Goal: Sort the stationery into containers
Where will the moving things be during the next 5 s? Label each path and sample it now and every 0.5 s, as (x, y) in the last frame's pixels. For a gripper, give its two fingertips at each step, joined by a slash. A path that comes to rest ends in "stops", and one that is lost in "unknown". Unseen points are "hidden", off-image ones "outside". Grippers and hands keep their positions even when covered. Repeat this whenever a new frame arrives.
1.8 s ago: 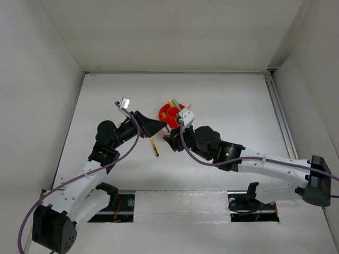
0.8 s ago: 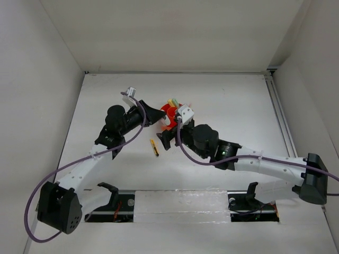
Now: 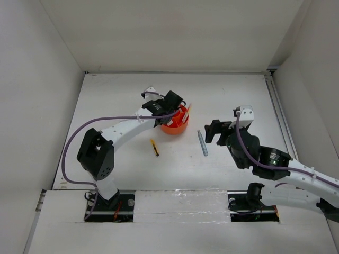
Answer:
blue-grey utility knife: (202, 143) (202, 143) (202, 143) (202, 143) (202, 143) (201, 143) (200, 148) (197, 138) (192, 128) (183, 117) (177, 110)
robot's left gripper: (162, 117)/(165, 114) (162, 115)/(165, 113) (163, 115)/(166, 113) (161, 118)/(170, 111) (151, 112)/(167, 99) (146, 111)/(164, 102) (156, 111)/(174, 105) (183, 118)/(198, 118) (190, 119)/(198, 119) (189, 108)/(190, 109) (176, 97)/(177, 97)
robot's right gripper: (206, 124)/(227, 123) (206, 125)/(228, 124) (208, 125)/(229, 124) (208, 126)/(229, 124) (199, 136)/(217, 134) (196, 146)/(206, 144) (199, 148)/(202, 148) (195, 132)/(197, 132) (194, 127)/(197, 126) (192, 127)/(209, 123) (201, 132)/(218, 128)

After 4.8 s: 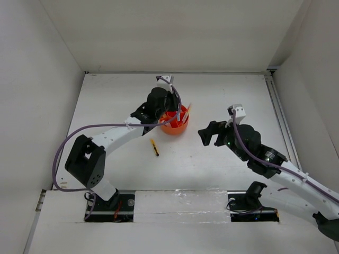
blue-grey utility knife: (178, 111) (175, 109) (171, 107) hidden (171, 109) (171, 109) (171, 109) (171, 109) (171, 109) (171, 109) hidden
yellow utility knife: (154, 147) (154, 147) (154, 147) (154, 147) hidden hidden hidden hidden (161, 132) (163, 126) (165, 113)
robot's left gripper: (178, 99)/(179, 99) (173, 93)/(173, 93) (170, 94)/(171, 94) (161, 97)/(179, 97) (122, 106)/(136, 92) (117, 120)/(129, 104) (118, 120)/(130, 104) (139, 124)/(151, 113) (156, 124)/(163, 119) (160, 123)/(162, 122) (160, 110)/(161, 110)
robot's right gripper: (199, 130)/(216, 126) (200, 133)/(217, 129) (199, 134)/(216, 130) (185, 140)/(201, 133) (151, 151)/(164, 142) (149, 154)/(159, 147) (156, 152)/(156, 151) (163, 142)/(165, 141) (164, 139)/(165, 138) (164, 132)/(166, 132) (165, 130)/(182, 124)

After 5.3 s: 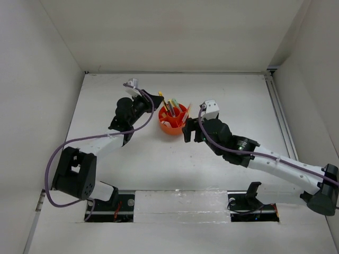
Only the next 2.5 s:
yellow utility knife: (164, 102) (171, 98) (173, 105) (175, 110) stops
robot's left gripper: (162, 97)/(163, 97) (170, 93)/(171, 93) (170, 95)/(172, 95) (160, 94)/(176, 96) (128, 97)/(144, 85) (100, 128)/(115, 113)
robot's right gripper: (183, 128)/(200, 123) (195, 130)/(212, 126) (196, 132)/(214, 127) (197, 132)/(216, 127) (211, 123)/(232, 120) (243, 130)/(265, 128)

